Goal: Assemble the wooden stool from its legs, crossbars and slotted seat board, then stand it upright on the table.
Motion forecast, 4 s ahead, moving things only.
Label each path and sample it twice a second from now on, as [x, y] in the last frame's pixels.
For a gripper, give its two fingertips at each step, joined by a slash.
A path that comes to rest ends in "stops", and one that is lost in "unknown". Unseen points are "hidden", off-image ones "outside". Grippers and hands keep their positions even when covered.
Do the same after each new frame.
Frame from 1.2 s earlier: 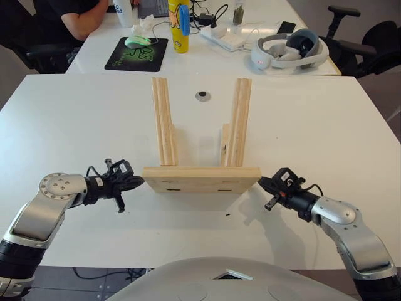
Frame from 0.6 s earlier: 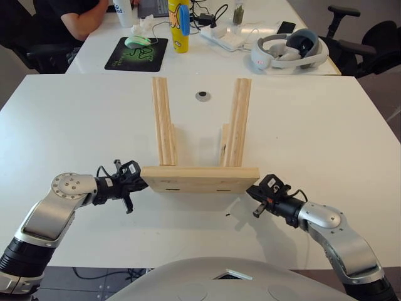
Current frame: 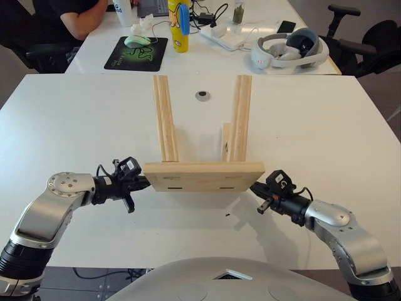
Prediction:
wooden stool: [204, 147] [207, 129] [214, 96] [211, 77] [208, 79] [215, 79] stops
left gripper: [151, 181]/[150, 184] [152, 157]/[150, 161] [149, 114]/[148, 117] [147, 95]/[146, 99] [146, 78]/[145, 81] [143, 76]/[143, 79] [105, 61]/[107, 61] [97, 35]/[100, 35] [98, 32]/[102, 32]
right gripper: [250, 188]/[252, 185] [256, 168]/[258, 164] [265, 137]/[266, 133] [271, 111]/[272, 107] [270, 90]/[272, 86] [271, 95]/[272, 93] [313, 85]/[316, 85] [317, 66]/[320, 66] [315, 62]/[318, 62]

